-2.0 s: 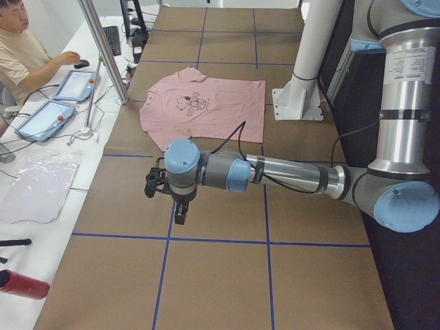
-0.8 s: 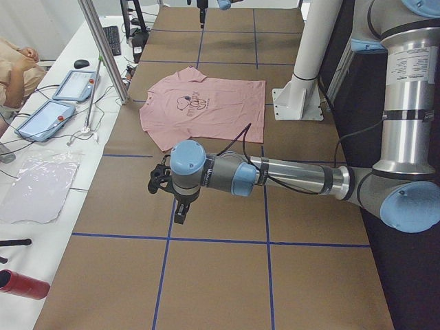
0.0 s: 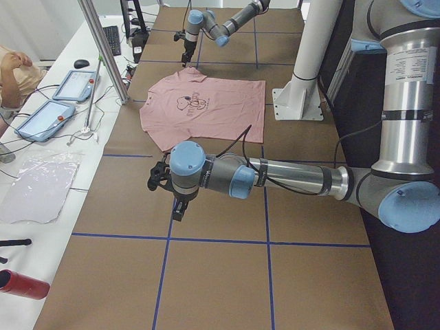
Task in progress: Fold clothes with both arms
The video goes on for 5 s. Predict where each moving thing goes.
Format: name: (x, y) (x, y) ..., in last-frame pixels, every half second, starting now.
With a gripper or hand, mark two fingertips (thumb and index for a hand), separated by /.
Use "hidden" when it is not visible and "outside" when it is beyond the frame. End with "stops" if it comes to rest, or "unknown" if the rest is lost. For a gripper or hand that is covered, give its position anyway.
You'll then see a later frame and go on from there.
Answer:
hand on the left: (21, 56)/(25, 58) (22, 57)/(27, 60) (23, 58)/(28, 61) outside (3, 56)/(5, 54) (13, 57)/(16, 57) (23, 58)/(26, 59) (21, 56)/(25, 57) (19, 55)/(24, 55) (19, 56)/(24, 57) (19, 57)/(24, 59)
robot's left gripper: (180, 215)/(189, 191) (182, 207)/(192, 184) (181, 204)/(191, 182) (181, 204)/(190, 180) (181, 202)/(190, 179) (181, 202)/(190, 179) (182, 199)/(191, 176) (182, 198)/(191, 175) (181, 194)/(190, 171) (171, 168)/(178, 148) (168, 146)/(173, 130)
robot's right gripper: (184, 68)/(189, 63) (183, 69)/(188, 64) (185, 69)/(189, 64) (188, 69)/(192, 64) (189, 69)/(192, 65) (190, 68)/(190, 68) (188, 70)/(188, 70) (179, 78)/(179, 78) (177, 81)/(178, 80) (176, 76)/(182, 71) (188, 58)/(194, 54)

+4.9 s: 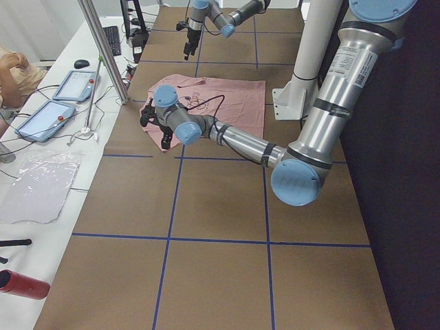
robot's left gripper: (168, 148)/(174, 132) (162, 148)/(166, 135) (162, 153)/(166, 143) (164, 155)/(168, 146) (164, 154)/(167, 146) (165, 153)/(167, 148) (165, 137)/(165, 137) (169, 116)/(169, 116) (166, 116)/(166, 116) (172, 111)/(173, 103) (194, 109)/(196, 95)
robot's right gripper: (186, 61)/(192, 57) (196, 52)/(201, 49) (198, 50)/(203, 46) (198, 50)/(203, 46) (198, 50)/(203, 46) (198, 50)/(203, 46) (198, 50)/(203, 46) (198, 49)/(203, 46) (198, 49)/(203, 46) (198, 50)/(203, 46) (206, 59)/(213, 56)

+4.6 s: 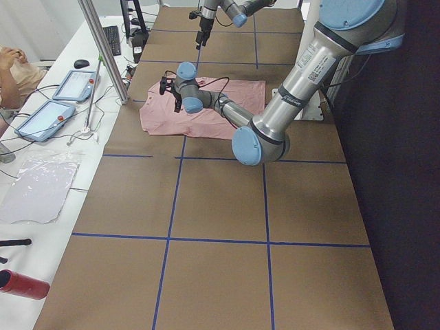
robot's left gripper: (177, 111)/(179, 100) (198, 109)/(200, 94) (202, 110)/(202, 95) (201, 111)/(201, 96) (201, 111)/(201, 96) (200, 112)/(201, 96) (205, 108)/(204, 92) (230, 112)/(228, 97) (252, 131)/(247, 118) (261, 142)/(256, 131) (262, 145)/(257, 137)
robot's right gripper: (198, 51)/(203, 47) (213, 63)/(219, 60) (243, 74)/(250, 70) (256, 81)/(263, 76) (260, 84)/(267, 80) (262, 84)/(266, 82) (264, 83)/(264, 82) (263, 80)/(263, 80) stops

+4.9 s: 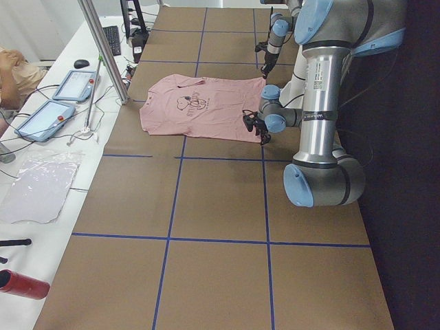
pink printed T-shirt: (203, 108) (205, 107) (207, 106) (206, 106) (201, 107) (196, 107) (191, 107) (187, 107) stops
robot's left gripper: (262, 145)/(257, 136) (261, 143)/(259, 140) (263, 132)/(263, 132) (274, 117)/(274, 117) (264, 110)/(263, 109) (220, 114)/(220, 114) (195, 112)/(195, 112) (188, 110)/(188, 110) (178, 118)/(178, 118) (168, 129)/(168, 129) (164, 132)/(164, 132)
robot's right gripper: (264, 79)/(264, 79) (264, 79)/(265, 79) (264, 78)/(264, 78) (265, 71)/(265, 71) (254, 68)/(254, 68) (223, 70)/(223, 70) (197, 57)/(197, 57) (188, 56)/(189, 56) (180, 65)/(180, 65) (175, 72)/(175, 72) (174, 73)/(175, 73)

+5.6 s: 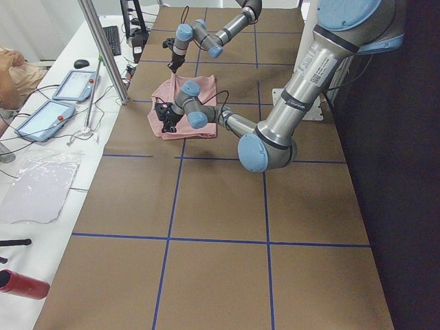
pink printed T-shirt: (184, 108) (184, 108) (184, 108) (184, 108) (184, 108) (184, 108) (187, 106) (203, 101) (223, 96) stops
robot's left gripper: (163, 132)/(163, 132) (163, 134)/(161, 130) (161, 134)/(159, 127) (162, 135)/(160, 128) (163, 135)/(160, 127) (163, 135)/(160, 127) (163, 134)/(160, 126) (163, 131)/(160, 124) (172, 118)/(170, 110) (199, 103)/(194, 90) (226, 118)/(218, 106)
robot's right gripper: (174, 74)/(174, 74) (169, 75)/(172, 74) (176, 73)/(184, 70) (203, 77)/(210, 73) (209, 79)/(215, 77) (211, 79)/(213, 78) (215, 75)/(215, 75) (234, 71)/(234, 71) (267, 70)/(267, 70) (262, 69)/(269, 64) (227, 55)/(235, 53)

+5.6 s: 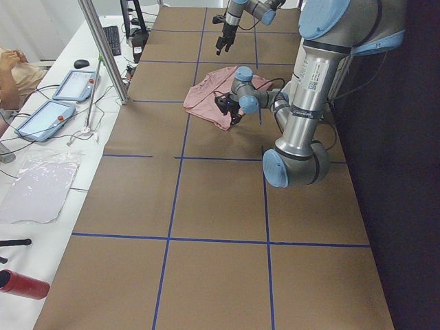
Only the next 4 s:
pink printed T-shirt: (226, 96) (226, 96) (226, 96) (226, 96) (220, 98) (213, 101) (207, 104) (202, 107) (198, 109)
hand on the left: (15, 56)/(20, 55) (16, 55)/(20, 53) (18, 57)/(23, 57) (21, 60)/(27, 63) (20, 58)/(25, 60) (19, 57)/(24, 58) stops
robot's left gripper: (231, 125)/(225, 116) (229, 129)/(223, 120) (228, 130)/(224, 123) (226, 130)/(225, 127) (212, 127)/(212, 126) (174, 120)/(174, 119) (153, 119)/(153, 119) (149, 127)/(148, 119) (152, 124)/(151, 115)
robot's right gripper: (218, 56)/(225, 53) (218, 57)/(226, 53) (218, 57)/(226, 54) (218, 57)/(226, 54) (218, 57)/(226, 54) (218, 60)/(225, 57) (218, 61)/(225, 58) (219, 67)/(226, 63) (224, 84)/(232, 80)

